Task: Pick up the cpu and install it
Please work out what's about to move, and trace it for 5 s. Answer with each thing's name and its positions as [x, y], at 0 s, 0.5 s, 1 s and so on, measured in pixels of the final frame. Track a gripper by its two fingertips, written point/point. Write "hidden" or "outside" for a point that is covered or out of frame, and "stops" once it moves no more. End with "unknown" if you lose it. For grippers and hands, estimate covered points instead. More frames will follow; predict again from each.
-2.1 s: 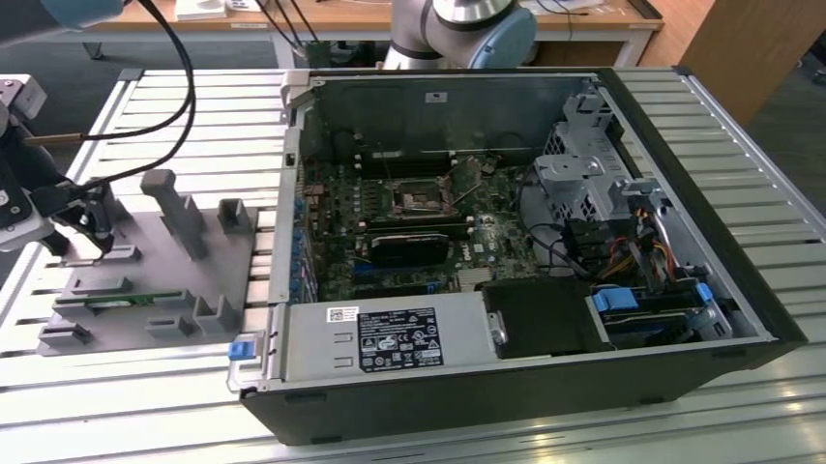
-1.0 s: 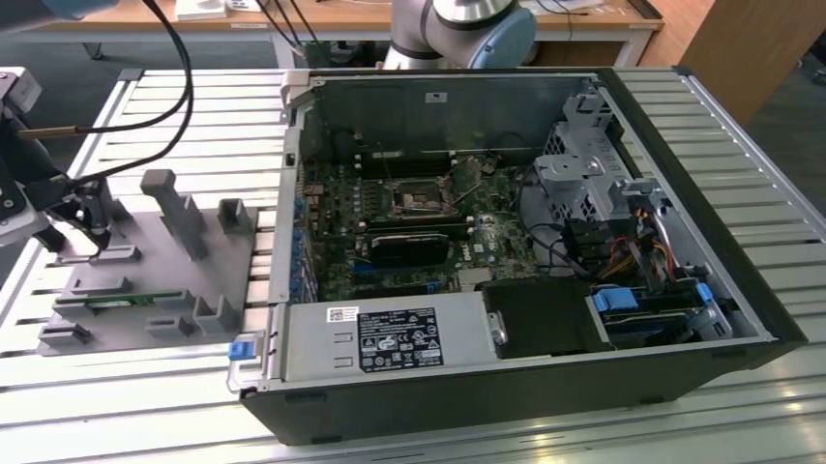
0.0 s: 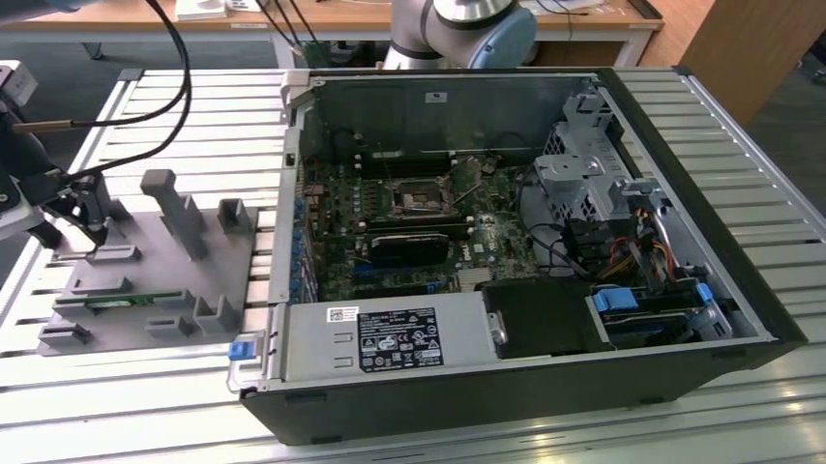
square silver CPU: [75, 240] [73, 237] [71, 235] [68, 232] [66, 230] [63, 227] [61, 223] [58, 219] [55, 215] [51, 210] [46, 205]
gripper: [102, 254]/[61, 257] [100, 252]/[59, 255] [97, 250]/[56, 253] [96, 248]/[54, 251] [94, 246]/[52, 249] [91, 242]/[49, 246] [88, 239]/[46, 242] [86, 236]/[43, 239] [84, 232]/[41, 235] [82, 229]/[39, 231] [79, 224]/[35, 227]

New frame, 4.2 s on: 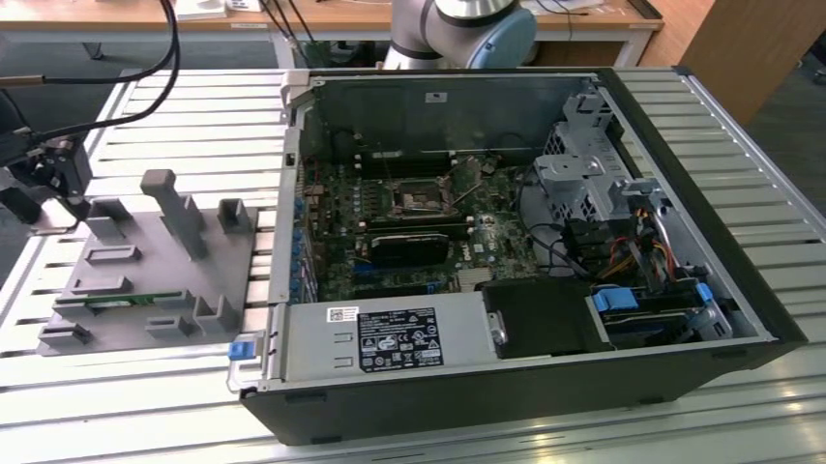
square silver CPU: [54, 214] [49, 208] [44, 202] [38, 196] [33, 191] [28, 185] [23, 178] [17, 172] [12, 166] [7, 160] [4, 152]
gripper: [84, 231]/[40, 234] [81, 227]/[37, 230] [78, 222]/[33, 225] [71, 215]/[25, 218] [65, 208]/[18, 211] [60, 202]/[12, 205] [56, 199]/[9, 201] [53, 195]/[5, 198] [48, 189]/outside [39, 179]/outside [31, 170]/outside

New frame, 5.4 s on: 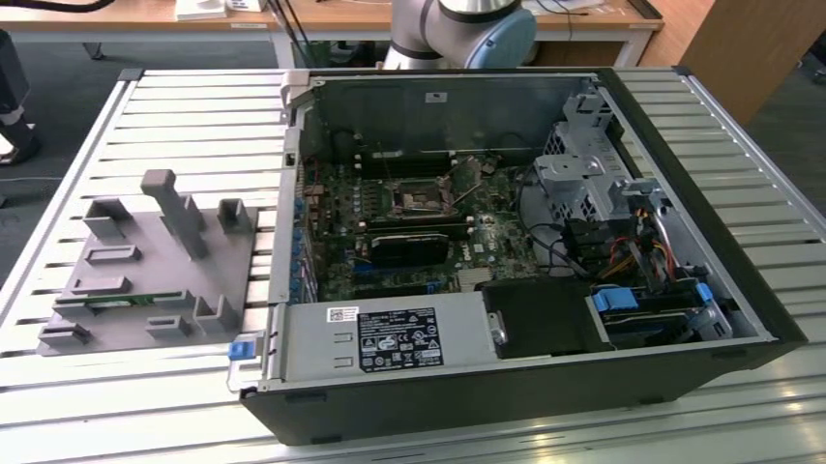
square silver CPU: [1, 146] hidden hidden hidden hidden [1, 111] [11, 111] [25, 111] [39, 111] [52, 111] [64, 111]
gripper: [24, 162]/outside [14, 151]/outside [3, 139]/outside outside [12, 132]/outside [28, 132]/outside [48, 131]/outside [62, 130]/[6, 133] [77, 130]/[22, 132] [89, 129]/[34, 131] [99, 129]/[45, 131]

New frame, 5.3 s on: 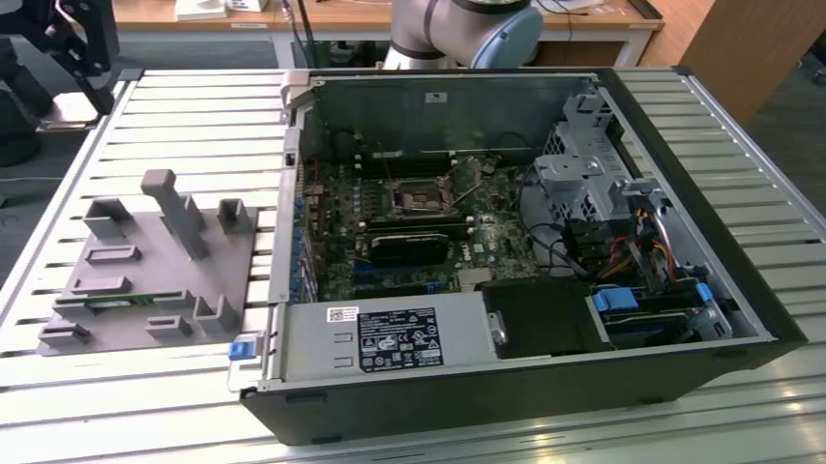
square silver CPU: [71, 111] [81, 110] [92, 110] [102, 110] [111, 110] [120, 110] [130, 109] [141, 108] [151, 108] [162, 108] [172, 107]
gripper: [106, 129]/[52, 131] [117, 128]/[64, 130] [127, 128]/[74, 130] [136, 127]/[83, 129] [145, 127]/[92, 129] [153, 127]/[101, 129] [162, 126]/[110, 128] [174, 126]/[122, 128] [185, 125]/[133, 127] [194, 125]/[143, 127] [204, 125]/[153, 127]

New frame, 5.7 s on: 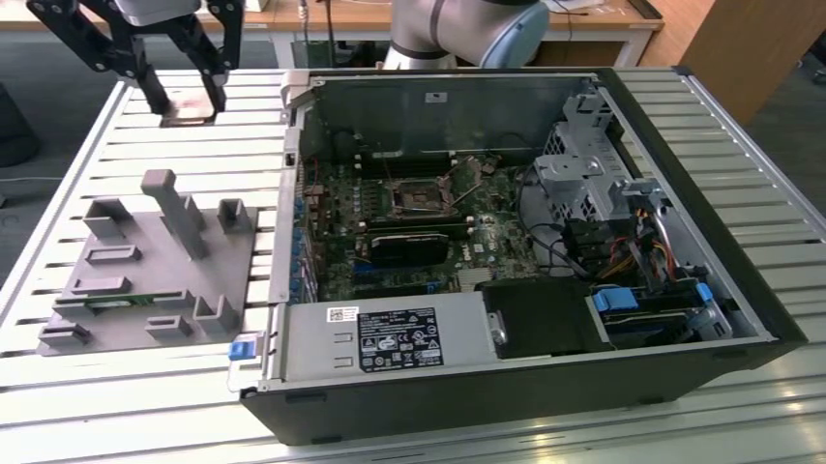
square silver CPU: [187, 107] [197, 107] [209, 106] [221, 106] [237, 106] [250, 105] [260, 105] [272, 104] [285, 104] [297, 103] [309, 103]
gripper: [220, 124]/[169, 126] [229, 123]/[179, 126] [239, 123]/[189, 125] [253, 123]/[203, 125] [269, 122]/[219, 124] [280, 121]/[231, 123] [290, 121]/[241, 123] [302, 120]/[254, 122] [315, 120]/[267, 122] [326, 120]/[278, 121] [336, 119]/[289, 121]

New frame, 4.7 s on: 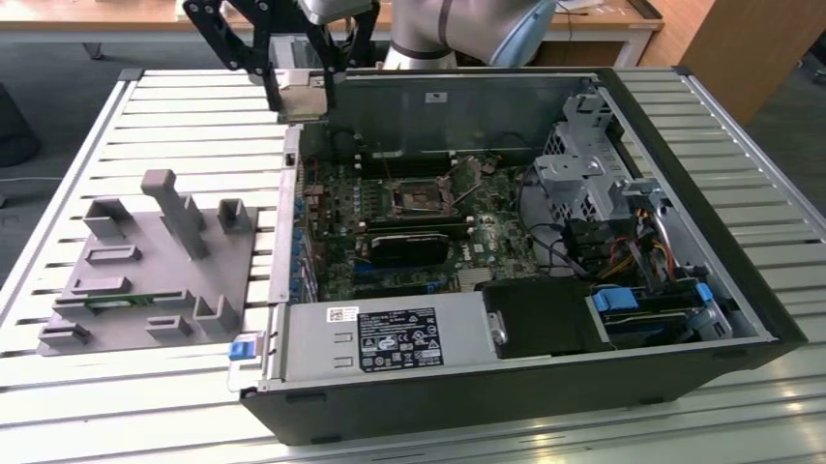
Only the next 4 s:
square silver CPU: [302, 103] [313, 103] [324, 103] [338, 99] [354, 93] [373, 89] [392, 85] [410, 82] [426, 77]
gripper: [330, 119]/[283, 121] [340, 119]/[293, 121] [350, 118]/[303, 120] [364, 117]/[317, 119] [379, 107]/[334, 108] [395, 101]/[351, 103] [416, 98]/[373, 99] [431, 93]/[389, 95] [446, 90]/[405, 91]

